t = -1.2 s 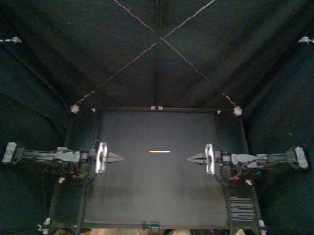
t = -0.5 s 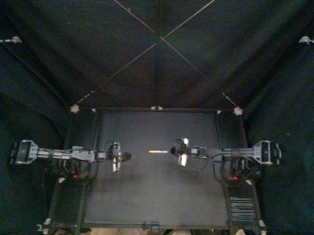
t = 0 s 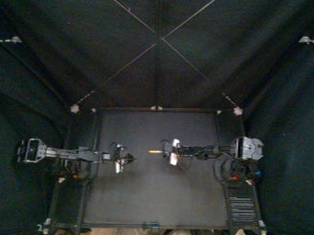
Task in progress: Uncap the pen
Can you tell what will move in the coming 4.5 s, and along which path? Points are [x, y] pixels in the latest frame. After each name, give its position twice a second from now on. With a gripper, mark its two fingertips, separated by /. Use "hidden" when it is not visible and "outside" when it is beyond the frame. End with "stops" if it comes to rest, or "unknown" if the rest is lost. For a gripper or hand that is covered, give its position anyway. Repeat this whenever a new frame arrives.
white pen: [160, 152] [160, 152] [160, 152] [155, 153] [150, 155] [148, 156] [149, 156] [153, 156] [158, 157] [161, 157]
orange pen cap: [153, 152] [153, 151] [153, 150] [147, 152] [143, 154] [140, 155] [140, 156] [137, 156] [133, 155] [130, 155]
robot's left gripper: [136, 157]/[135, 164] [136, 155]/[136, 166] [137, 155]/[136, 166] [139, 153]/[139, 164] [139, 150]/[139, 161] [141, 151]/[141, 161] [141, 153]/[141, 158] [138, 154]/[138, 158] [132, 154]/[132, 158] [131, 154]/[131, 159]
robot's right gripper: [166, 160]/[167, 151] [169, 158]/[171, 149] [170, 158]/[171, 154] [162, 159]/[163, 156] [160, 162]/[160, 158] [158, 163]/[158, 159] [159, 163]/[159, 159] [166, 163]/[166, 159] [170, 163]/[170, 159] [170, 163]/[170, 159]

